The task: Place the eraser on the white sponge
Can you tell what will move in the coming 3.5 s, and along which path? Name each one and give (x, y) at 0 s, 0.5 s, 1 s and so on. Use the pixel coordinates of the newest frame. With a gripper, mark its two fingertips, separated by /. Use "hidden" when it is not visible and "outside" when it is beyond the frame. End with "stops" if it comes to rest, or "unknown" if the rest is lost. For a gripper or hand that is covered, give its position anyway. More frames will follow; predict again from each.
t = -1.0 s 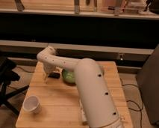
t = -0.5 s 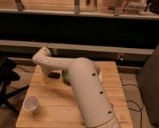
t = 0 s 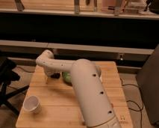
black eraser: (54, 75) (54, 76) (53, 76) (54, 76) (53, 75) (54, 74) (56, 74) (60, 74)
robot's right gripper: (60, 74)/(49, 83) (58, 77)/(51, 82) (58, 76)/(50, 82) (57, 77)/(54, 79) (56, 77)/(55, 77) (57, 75)/(54, 78) (59, 76)/(58, 77) (62, 76)/(61, 77)

